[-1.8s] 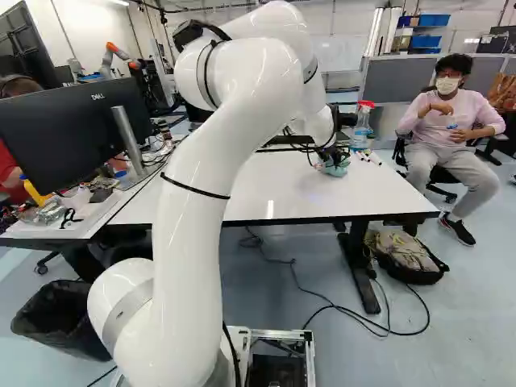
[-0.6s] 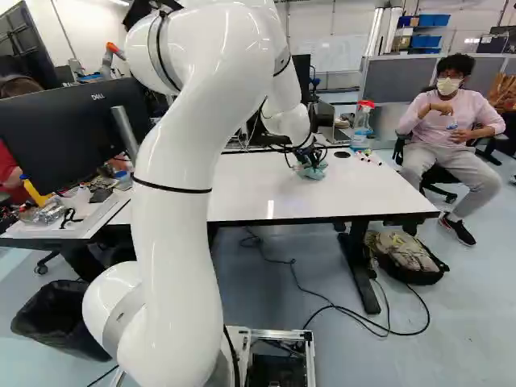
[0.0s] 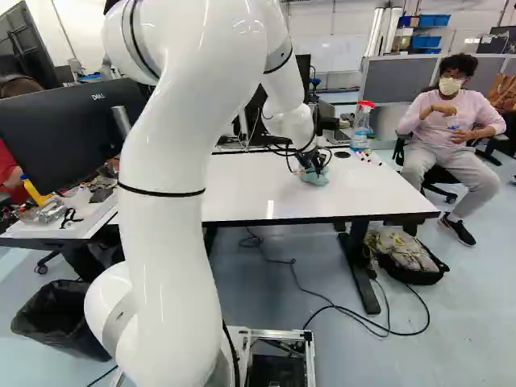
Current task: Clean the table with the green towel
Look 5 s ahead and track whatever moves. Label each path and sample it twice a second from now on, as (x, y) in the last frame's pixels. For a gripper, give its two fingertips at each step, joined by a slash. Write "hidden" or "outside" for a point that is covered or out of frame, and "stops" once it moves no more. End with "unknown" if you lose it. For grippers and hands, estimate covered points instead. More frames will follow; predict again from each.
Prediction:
green towel: (315, 176) (324, 175) (325, 171) (323, 170) (318, 170) (311, 173) (306, 177) (306, 174) (307, 165) (309, 165) (312, 165)
robot's right gripper: (315, 174)/(322, 176) (325, 173)/(331, 174) (324, 169)/(330, 171) (324, 165)/(330, 166) (318, 169)/(325, 171) (311, 173)/(317, 175) (306, 176)/(313, 178) (307, 175)/(313, 176) (307, 160)/(314, 161) (309, 157)/(315, 158) (311, 162)/(317, 163)

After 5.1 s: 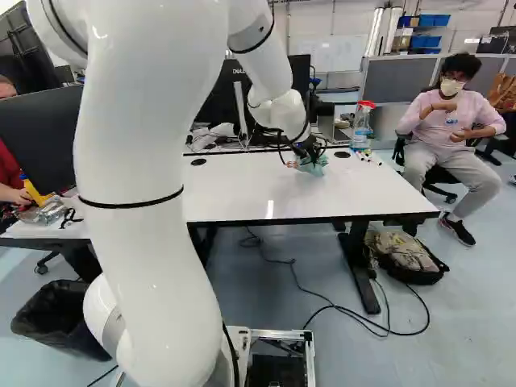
green towel: (312, 165) (312, 170) (312, 175) (310, 179) (310, 179) (311, 177) (308, 174) (303, 175) (304, 179) (312, 179) (315, 175)
robot's right gripper: (312, 163)/(318, 164) (312, 168)/(318, 169) (312, 171)/(318, 172) (310, 176)/(316, 177) (310, 177)/(316, 178) (311, 175)/(317, 177) (309, 171)/(315, 172) (300, 173)/(306, 174) (304, 178)/(310, 179) (315, 177)/(322, 179) (315, 172)/(321, 173)

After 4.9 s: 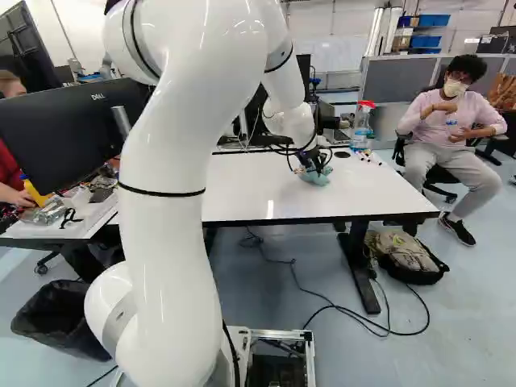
green towel: (316, 176) (310, 171) (303, 175) (304, 178) (310, 179) (309, 176) (304, 179) (301, 181) (301, 179) (306, 170) (313, 164)
robot's right gripper: (316, 173)/(322, 174) (309, 170)/(314, 171) (300, 172)/(306, 173) (304, 177)/(310, 178) (311, 177)/(317, 178) (310, 173)/(316, 175) (304, 179)/(310, 181) (301, 181)/(308, 183) (302, 179)/(309, 181) (308, 171)/(314, 172) (314, 164)/(321, 166)

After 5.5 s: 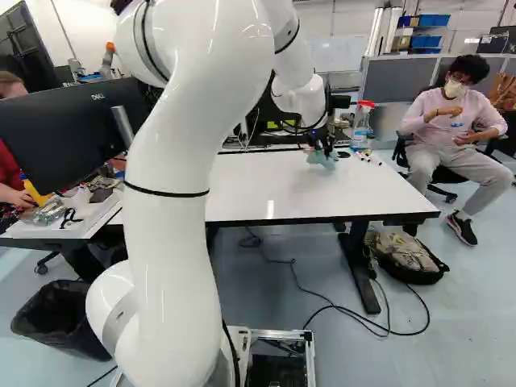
green towel: (322, 158) (334, 154) (340, 151) (342, 152) (343, 155) (341, 164) (339, 166) (338, 167) (337, 167) (335, 164) (337, 161)
robot's right gripper: (325, 157)/(331, 159) (336, 152)/(342, 153) (344, 146)/(350, 147) (344, 151)/(350, 152) (343, 159)/(349, 160) (343, 160)/(349, 161) (341, 165)/(347, 166) (340, 167)/(345, 169) (340, 167)/(346, 168) (333, 164)/(339, 165) (337, 160)/(343, 161)

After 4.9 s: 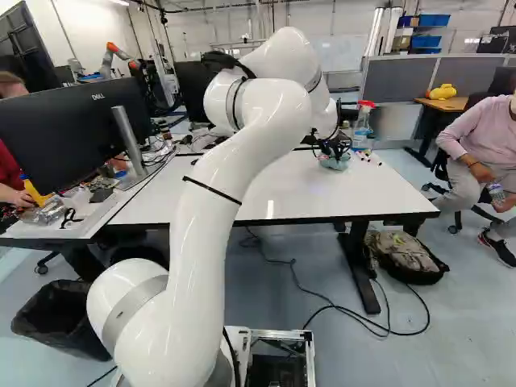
green towel: (335, 161) (344, 162) (348, 166) (347, 169) (342, 170) (338, 167) (341, 165) (346, 166) (346, 170) (339, 170) (334, 167)
robot's right gripper: (335, 160)/(341, 162) (346, 160)/(351, 162) (352, 164)/(358, 166) (349, 169)/(355, 171) (339, 170)/(345, 172) (335, 165)/(341, 167) (340, 162)/(346, 164) (350, 165)/(356, 166) (348, 170)/(354, 171) (338, 170)/(344, 171) (332, 166)/(338, 168)

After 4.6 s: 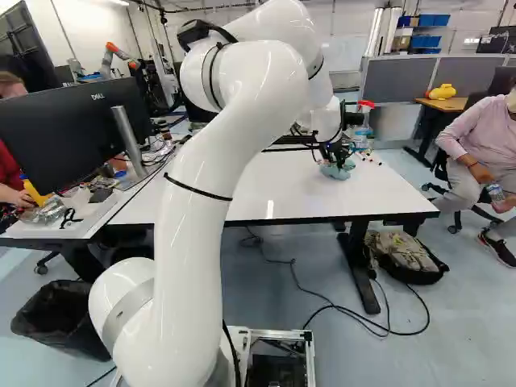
green towel: (337, 169) (333, 167) (327, 168) (321, 169) (320, 168) (314, 168) (303, 163) (292, 158) (283, 153) (272, 150) (262, 147)
robot's right gripper: (336, 169)/(342, 170) (332, 165)/(338, 166) (328, 166)/(334, 168) (321, 171)/(328, 172) (321, 170)/(327, 171) (315, 168)/(321, 169) (303, 163)/(310, 164) (293, 158)/(299, 159) (283, 154)/(289, 154) (273, 150)/(279, 150) (263, 148)/(269, 148)

